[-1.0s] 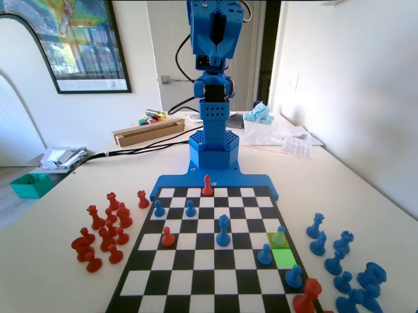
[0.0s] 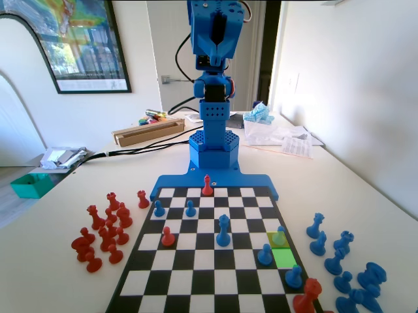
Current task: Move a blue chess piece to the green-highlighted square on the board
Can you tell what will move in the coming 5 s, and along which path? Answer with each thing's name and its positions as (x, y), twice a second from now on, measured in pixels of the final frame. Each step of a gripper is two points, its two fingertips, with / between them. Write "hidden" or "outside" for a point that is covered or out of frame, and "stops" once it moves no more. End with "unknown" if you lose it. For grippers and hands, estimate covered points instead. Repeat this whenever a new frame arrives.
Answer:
gripper: (211, 82)/(211, 82) (210, 82)/(210, 82) (213, 65)/(213, 65) (231, 74)/(231, 74) (253, 151)/(253, 151) (277, 212)/(291, 213) (274, 226)/(288, 227) (273, 236)/(287, 238) (269, 242)/(283, 243) (272, 247)/(286, 248) (272, 247)/(283, 248)

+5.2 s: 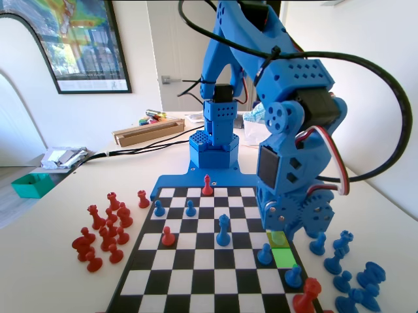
blue chess pawn: (280, 236) (283, 236) (290, 242) (287, 249) (285, 254) stops
gripper: (274, 249)/(280, 249) (273, 246)/(275, 246) (282, 250)/(284, 250) (277, 259)/(279, 259) (281, 264)/(283, 264) (281, 268)/(305, 270) (290, 250)/(313, 252) (284, 178)/(299, 177) (241, 89)/(247, 89) (223, 86)/(226, 86) (220, 88)/(220, 88)

